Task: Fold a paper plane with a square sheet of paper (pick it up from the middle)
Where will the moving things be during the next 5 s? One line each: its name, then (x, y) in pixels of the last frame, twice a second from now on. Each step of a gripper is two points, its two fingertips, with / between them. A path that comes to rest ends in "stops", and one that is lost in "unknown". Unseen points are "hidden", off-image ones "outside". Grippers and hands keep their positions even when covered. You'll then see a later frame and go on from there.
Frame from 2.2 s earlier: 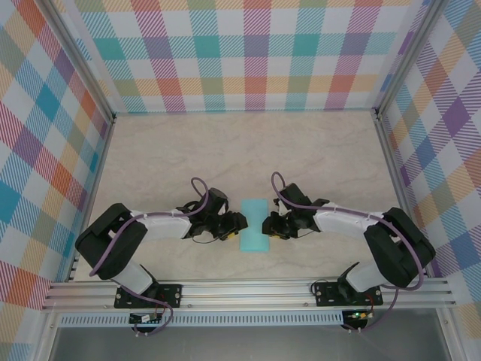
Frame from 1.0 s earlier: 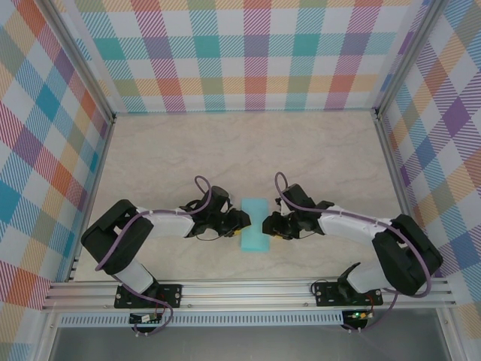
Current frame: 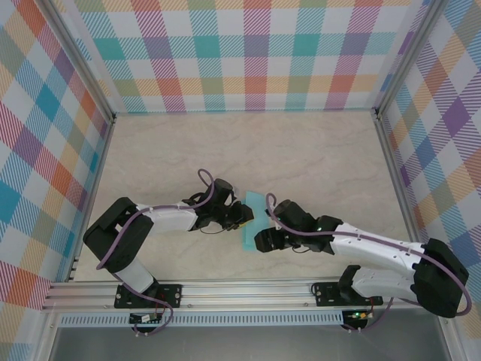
robot's left gripper: (250, 221)/(253, 218) (250, 221)/(253, 218) (249, 221)/(253, 218) (247, 220)/(251, 217) (236, 218)/(244, 213) (236, 221)/(244, 216) (234, 222)/(242, 218) (234, 222)/(242, 218) (235, 223)/(242, 219) (235, 225)/(246, 220) (243, 223)/(253, 217)
robot's right gripper: (257, 242)/(273, 238) (243, 251)/(261, 236) (245, 246)/(256, 236) (249, 241)/(252, 238) (257, 237)/(259, 235) (260, 234)/(263, 234) (262, 229)/(264, 228) (262, 224)/(264, 224) (262, 224)/(266, 223) (266, 227)/(275, 224) (260, 241)/(271, 235)

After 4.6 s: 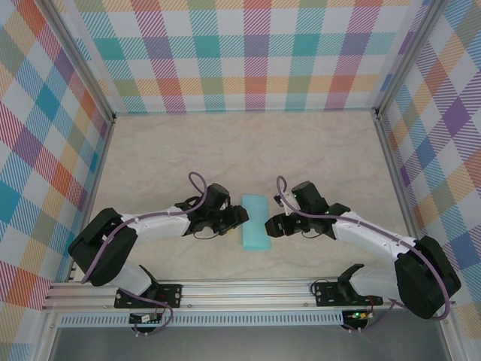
robot's left gripper: (236, 226)/(247, 220) (245, 223)/(254, 217) (249, 223)/(256, 218) (249, 222)/(255, 218) (249, 222)/(255, 218) (250, 221)/(255, 217) (246, 221)/(253, 217) (234, 217)/(244, 212) (233, 219)/(242, 215) (229, 216)/(237, 212) (224, 215)/(232, 210)
robot's right gripper: (265, 229)/(275, 226) (258, 244)/(270, 237) (256, 249)/(268, 238) (253, 253)/(264, 238) (245, 252)/(256, 234) (245, 240)/(250, 233) (251, 236)/(252, 234) (256, 234)/(257, 233) (256, 230)/(257, 230) (255, 212)/(255, 212) (255, 210)/(255, 210)

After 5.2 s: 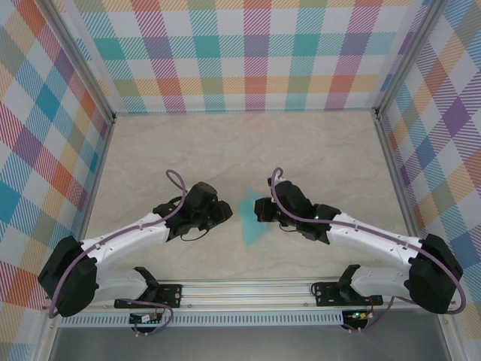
robot's left gripper: (221, 217)/(229, 213) (210, 216)/(219, 211) (204, 219)/(212, 215) (229, 222)/(230, 222) (233, 225)/(233, 225) (237, 230)/(237, 230) (237, 230)/(237, 230) (236, 230)/(236, 230) (236, 230)/(236, 230) stops
robot's right gripper: (256, 205)/(256, 205) (251, 178)/(251, 178) (238, 212)/(238, 212) (243, 221)/(243, 221) (245, 223)/(245, 223) (245, 224)/(245, 224) (253, 225)/(254, 225) (245, 225)/(246, 225) (247, 220)/(247, 220) (253, 216)/(254, 216) (252, 219)/(253, 219)

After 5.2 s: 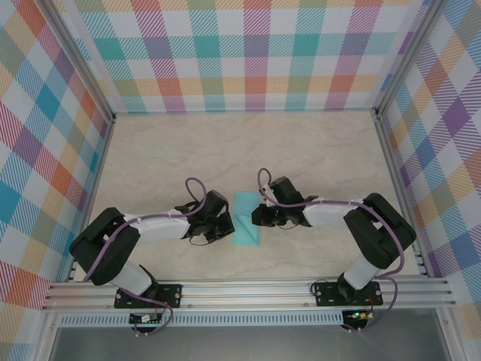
robot's left gripper: (232, 231)/(232, 231) (234, 225)/(234, 225) (238, 220)/(238, 220) (241, 221)/(241, 221) (242, 219)/(242, 219) (243, 219)/(243, 219) (243, 221)/(243, 221) (243, 221)/(243, 221) (244, 218)/(246, 217) (244, 220)/(245, 219) (245, 221)/(246, 221)

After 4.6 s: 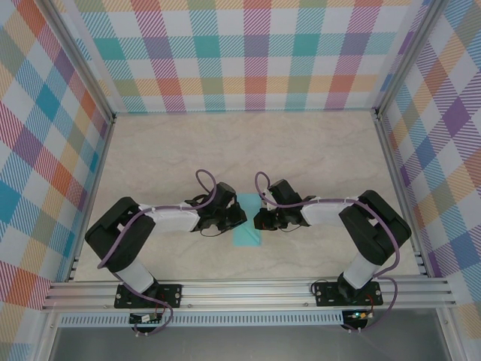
robot's right gripper: (255, 226)/(256, 226) (254, 225)/(258, 225) (257, 223)/(258, 223) (250, 233)/(252, 233) (254, 239)/(256, 240) (258, 241)/(261, 241) (256, 235)/(263, 235) (257, 229)/(266, 230) (257, 225)/(267, 227) (255, 226)/(263, 229) (256, 229)/(260, 230)

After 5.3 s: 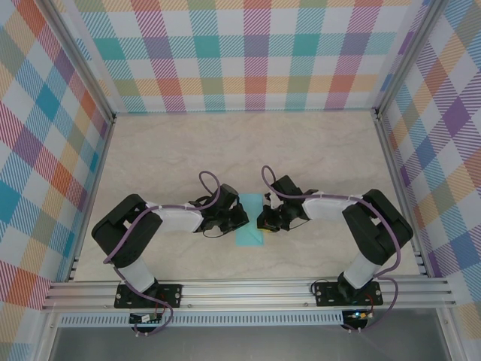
robot's right gripper: (257, 228)/(258, 228) (259, 229)/(259, 229) (259, 229)/(259, 229) (258, 229)/(259, 229) (261, 226)/(263, 226) (254, 239)/(254, 239) (259, 239)/(260, 239) (259, 240)/(260, 240) (265, 243)/(266, 244) (259, 235)/(261, 235) (259, 238)/(260, 238)

